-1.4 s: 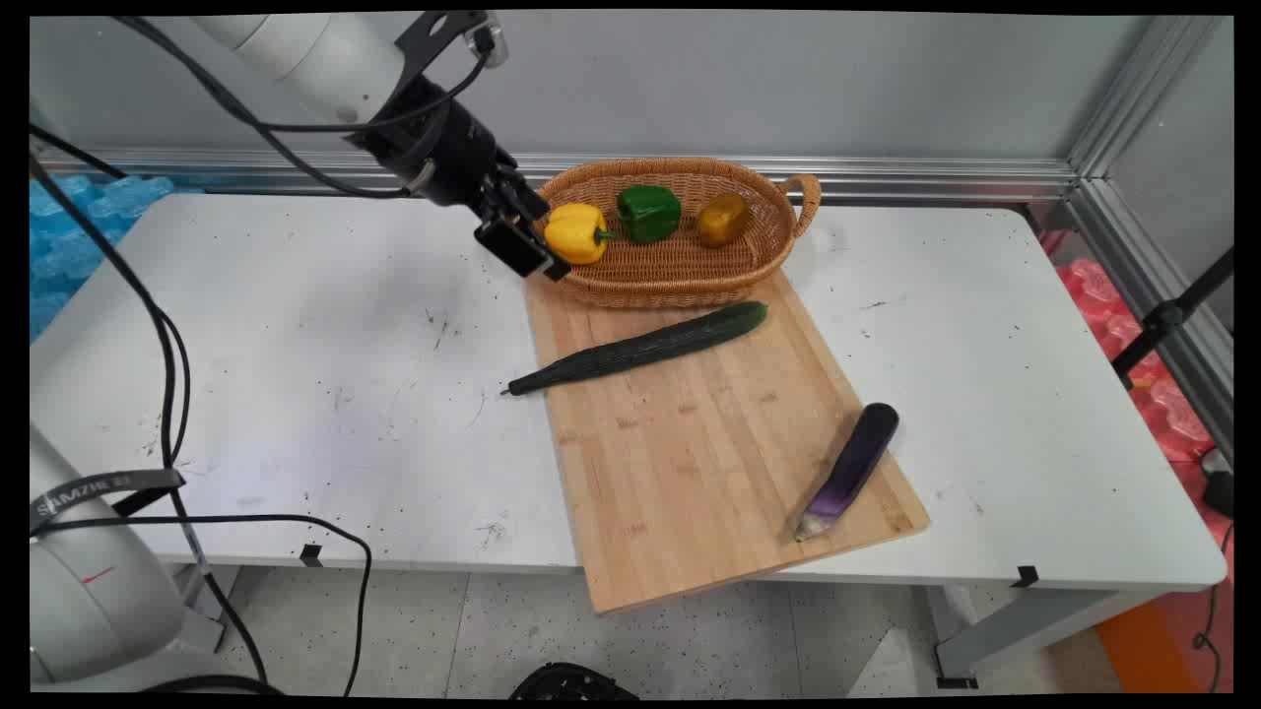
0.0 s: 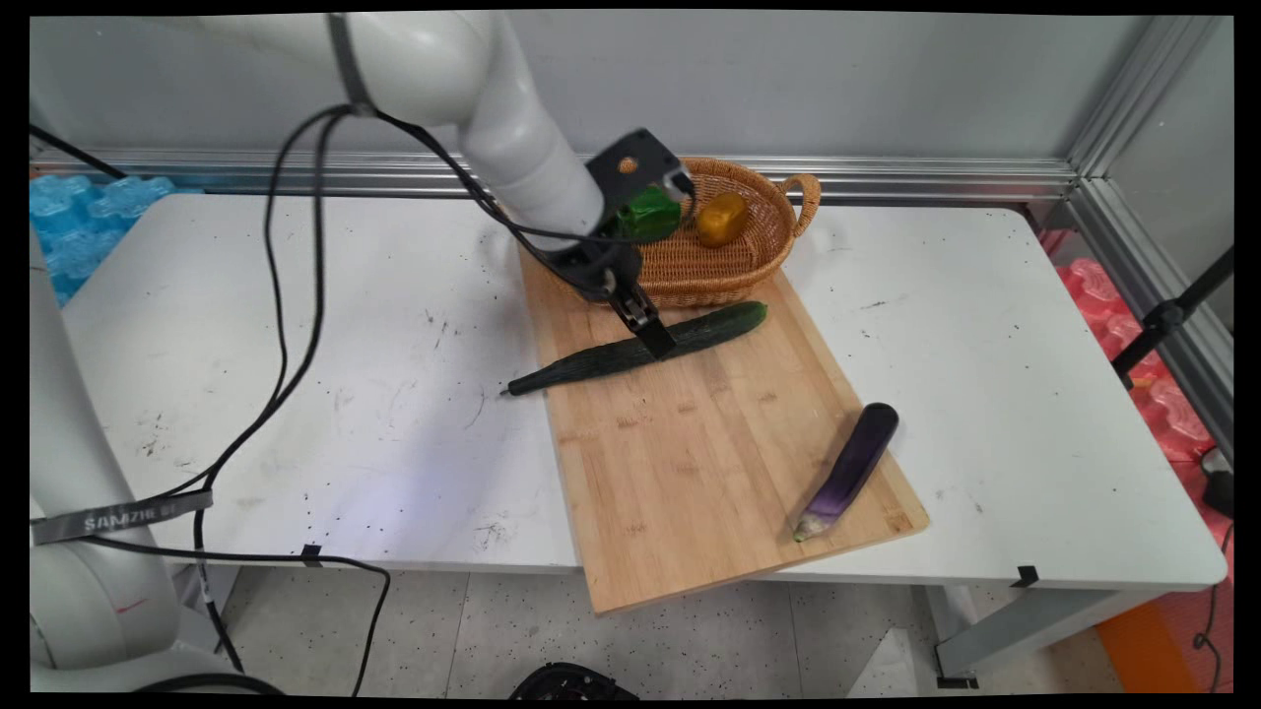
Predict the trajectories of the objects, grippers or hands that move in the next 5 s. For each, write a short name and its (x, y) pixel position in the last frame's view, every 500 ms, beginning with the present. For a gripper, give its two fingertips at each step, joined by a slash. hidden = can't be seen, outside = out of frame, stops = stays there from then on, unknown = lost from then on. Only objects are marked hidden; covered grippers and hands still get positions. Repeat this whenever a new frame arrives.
long green cucumber: (644, 349) (644, 349) (645, 349) (647, 353) (627, 325) (600, 267) (583, 198) (612, 176) (649, 199) (653, 222) (651, 244)
robot gripper: (666, 351)/(642, 309) (675, 377)/(652, 329) (671, 382)/(650, 338) (660, 365)/(650, 343) (632, 338)/(622, 313) (600, 285)/(590, 255) (587, 216)/(575, 186) (618, 192)/(608, 164) (653, 213)/(647, 188) (661, 236)/(655, 211) (663, 258)/(659, 234)

